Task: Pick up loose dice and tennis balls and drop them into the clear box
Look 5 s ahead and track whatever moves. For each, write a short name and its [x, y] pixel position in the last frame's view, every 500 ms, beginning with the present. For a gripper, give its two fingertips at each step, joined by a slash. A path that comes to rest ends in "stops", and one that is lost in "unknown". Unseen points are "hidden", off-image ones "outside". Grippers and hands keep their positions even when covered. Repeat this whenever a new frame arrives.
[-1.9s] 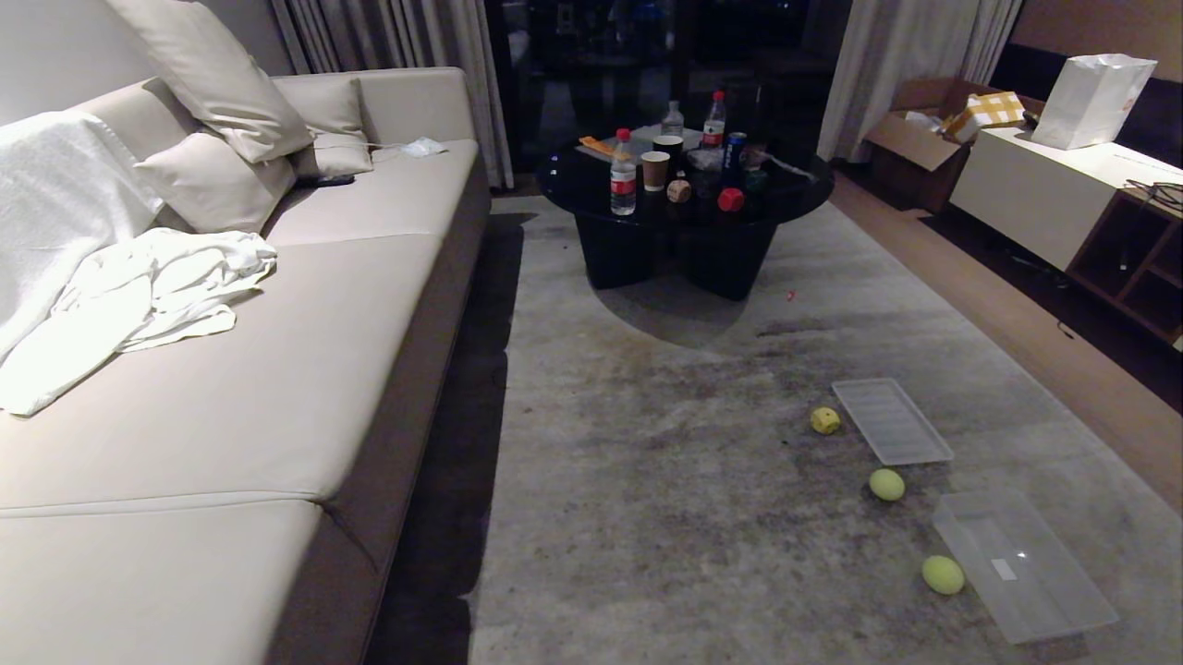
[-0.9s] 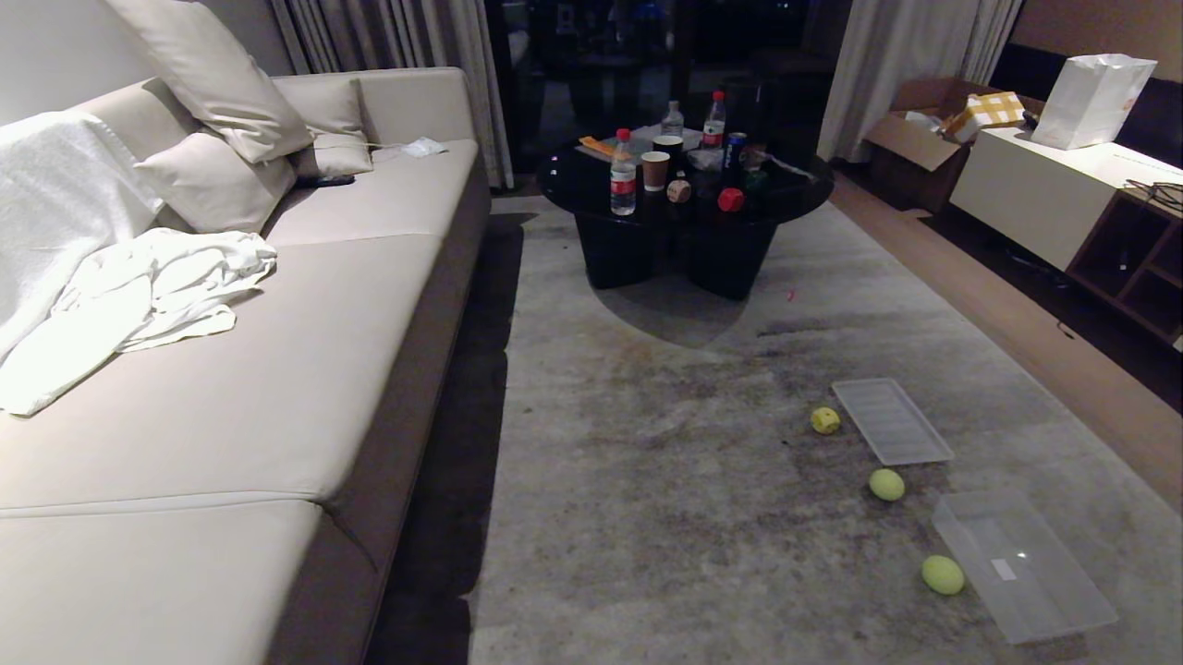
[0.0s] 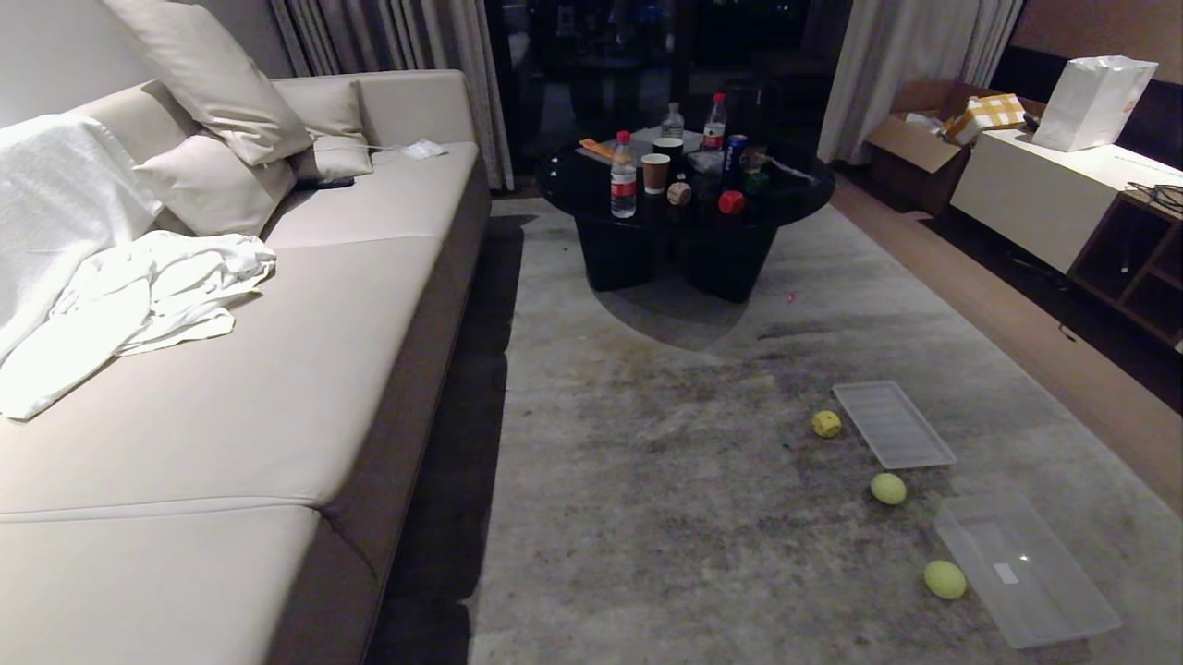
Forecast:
yellow-green tennis ball: [945, 580] [974, 630] hidden hidden hidden [920, 652] [836, 601] [803, 571] [796, 553] [797, 530] [801, 505]
yellow-green tennis ball: [889, 488] [913, 530] [941, 576] [970, 630] [955, 622] [862, 565] [756, 519] [723, 496] [716, 481] [717, 455] [722, 429]
yellow die: [826, 423] [844, 453] [863, 490] [886, 531] [870, 527] [781, 490] [679, 466] [647, 451] [639, 436] [638, 410] [640, 380]

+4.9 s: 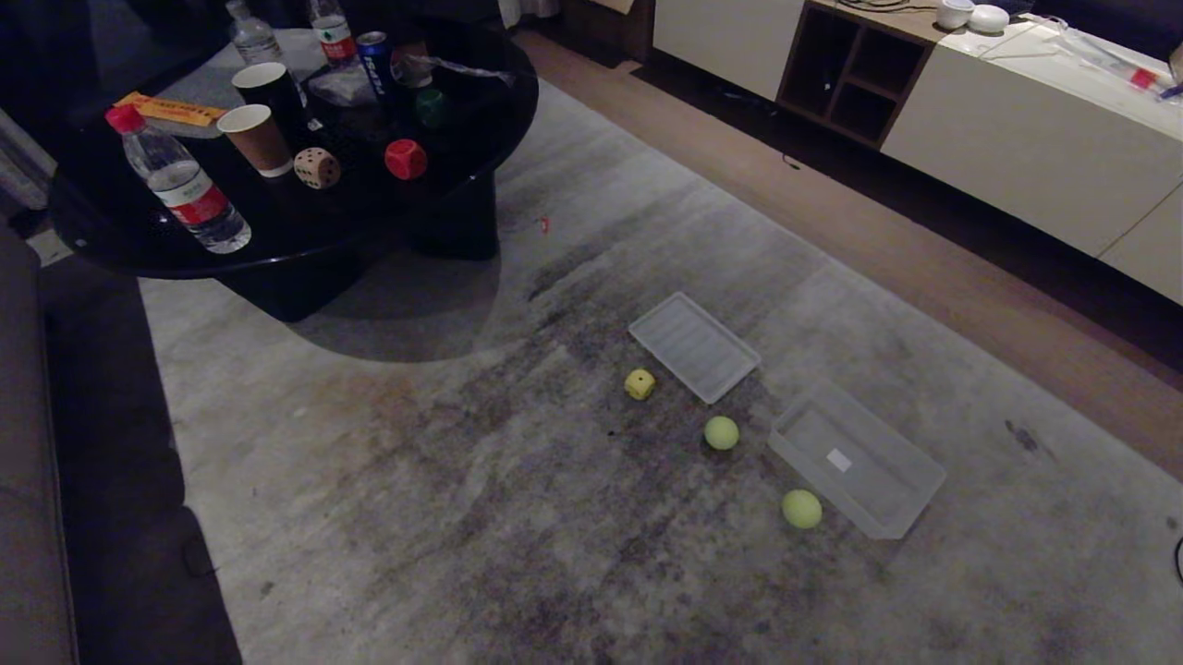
yellow-green tennis ball: [800, 508] [807, 485] [815, 464] [827, 440] [839, 421] [858, 402] [870, 389] stops
yellow-green tennis ball: [721, 432] [726, 406] [732, 381] [742, 353] [752, 327] [767, 299] [777, 282] stops
yellow die: [640, 384] [641, 355] [643, 325] [645, 293] [649, 260] [655, 225] [658, 202] stops
robot's right gripper: outside outside outside outside outside outside outside outside [1152, 475]/[1154, 476] [967, 392]/[969, 393] [884, 364]/[924, 392]

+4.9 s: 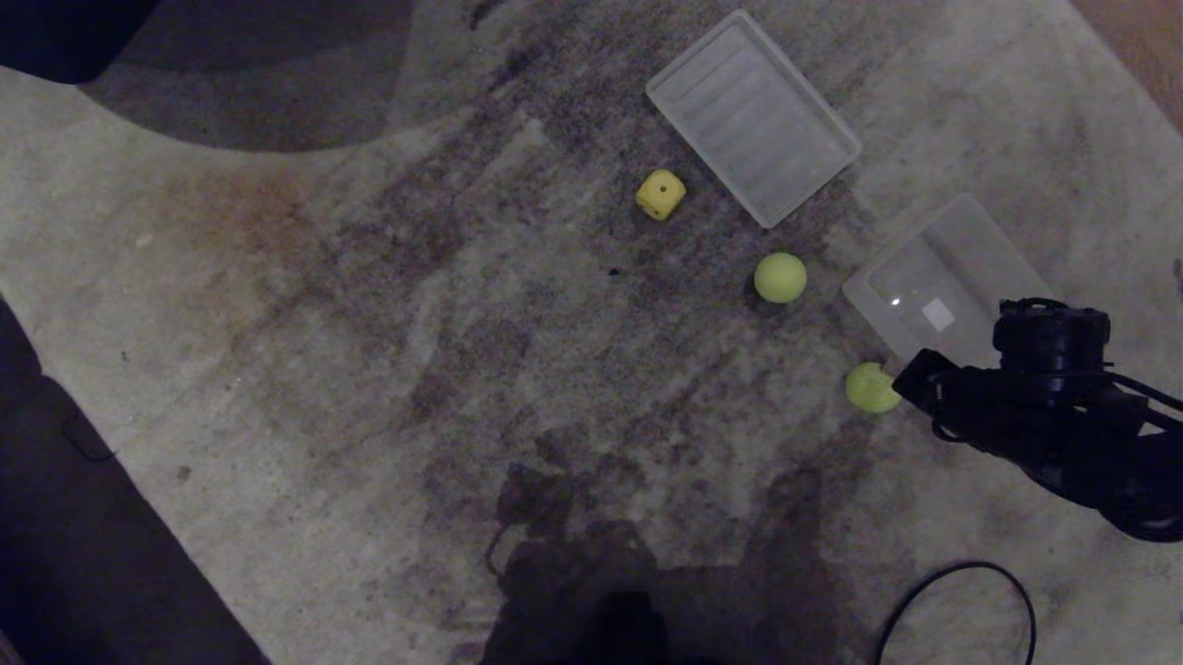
yellow-green tennis ball: [874, 386] [874, 386] [874, 386] [880, 384] [897, 364] [923, 331] [944, 298] [952, 280] stops
robot's right gripper: [890, 368]/[928, 393] [858, 368]/[903, 413] [849, 365]/[900, 413] [856, 378]/[889, 406] [887, 343]/[921, 371] [974, 308]/[1035, 343] [986, 301]/[1059, 344] [1105, 449]/[1113, 451] outside outside outside

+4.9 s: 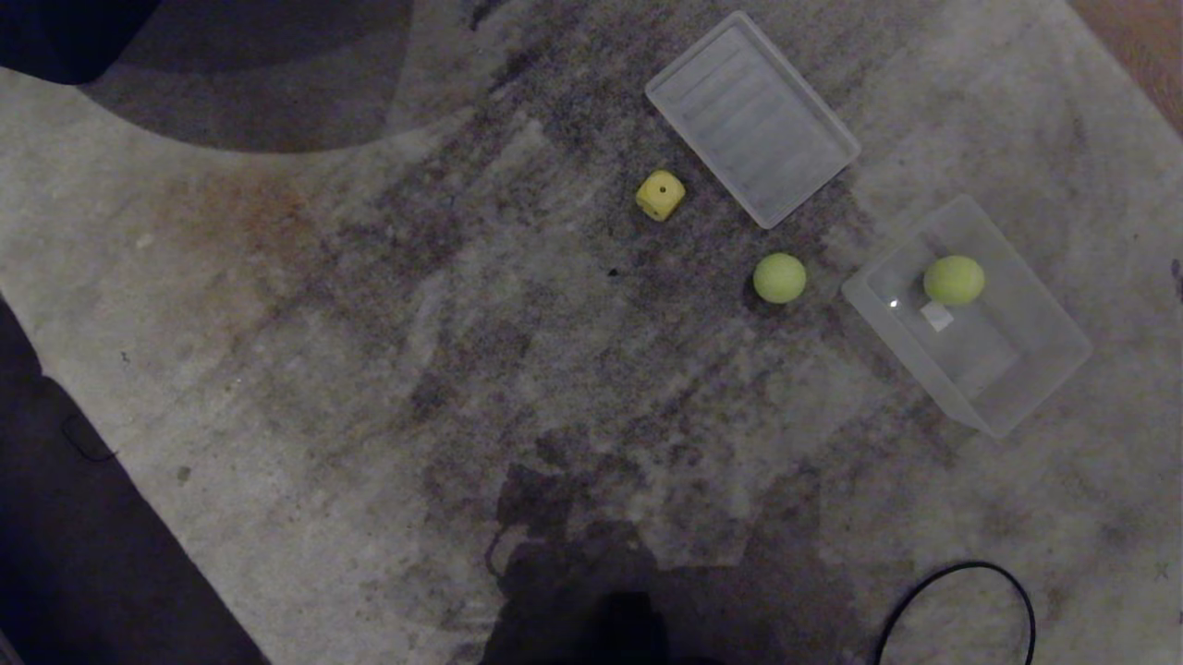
yellow-green tennis ball: [954, 281] [957, 309] [960, 344] [963, 413] [963, 419] [963, 419] [963, 419] [963, 419] [963, 419] hidden hidden
yellow-green tennis ball: [780, 277] [781, 307] [782, 341] [787, 409] stops
yellow die: [660, 194] [662, 223] [664, 256] [669, 324] stops
robot's right gripper: outside outside outside outside outside outside outside outside [1054, 458]/[1056, 458] [865, 407]/[866, 407] [799, 415]/[841, 422]

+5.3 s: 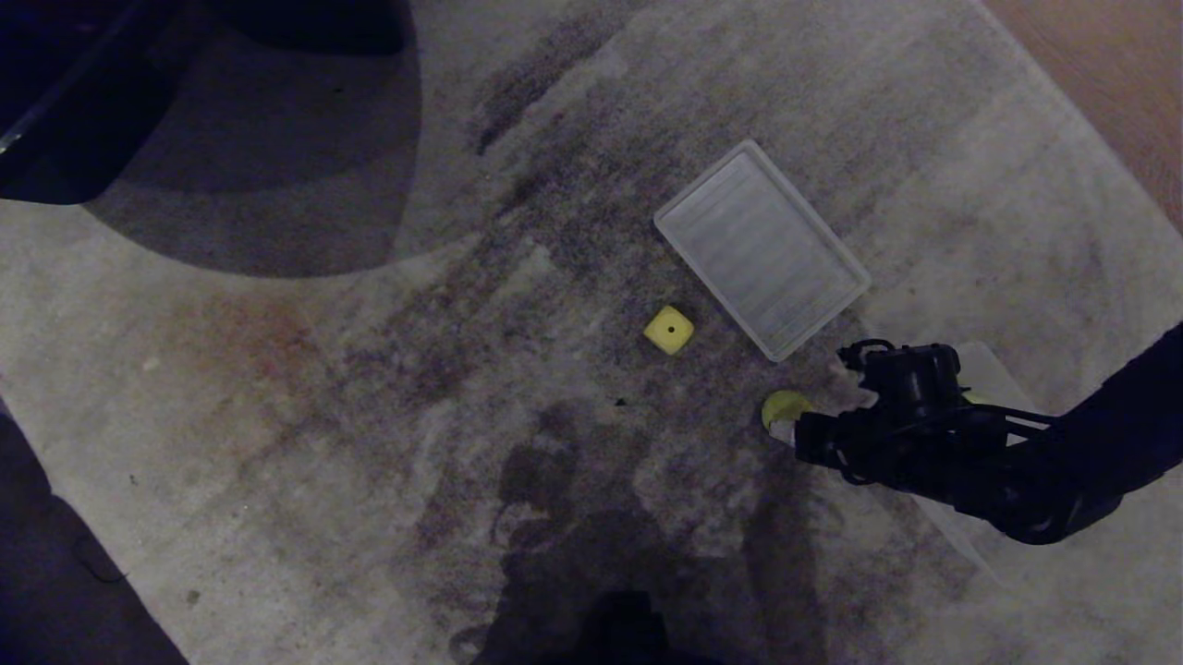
yellow-green tennis ball: [963, 419] [963, 419] [963, 419] [963, 419] [963, 419] [976, 426] [989, 432] stops
yellow-green tennis ball: [787, 416] [787, 416] [787, 416] [860, 422] [932, 428] [953, 439] [946, 450] [951, 457] stops
robot's right gripper: [777, 432]/[834, 440] [752, 417]/[816, 426] [766, 413]/[806, 417] [818, 412]/[864, 413] [940, 439]/[1005, 437] [955, 435]/[1051, 432] [1014, 464]/[1081, 468] [1162, 638]/[1164, 638] outside outside outside

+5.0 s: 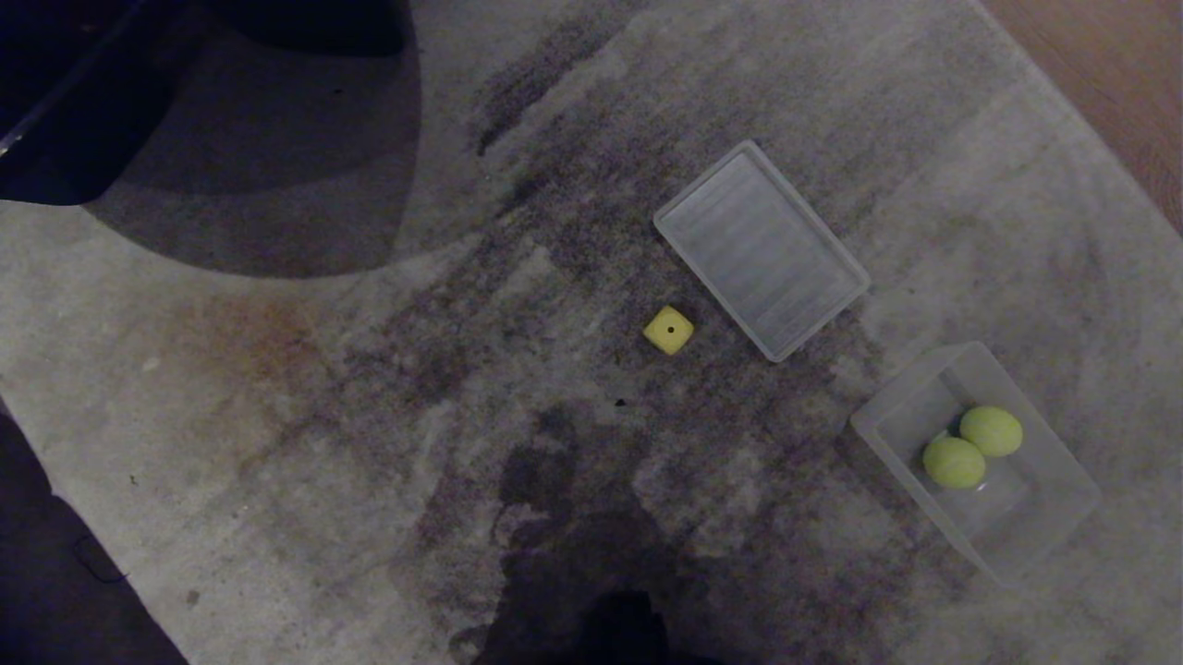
yellow-green tennis ball: [991, 432] [1009, 448] [1076, 534] [1109, 578] stops
yellow-green tennis ball: [954, 462] [972, 477] [1036, 555] [1069, 595] stops
yellow die: [669, 331] [694, 332] [800, 361] [852, 376] stops
robot's right gripper: outside outside outside outside outside outside [937, 428]/[962, 432] [854, 404]/[910, 408] [833, 387]/[898, 384] [818, 383]/[884, 371] [825, 393]/[882, 377]

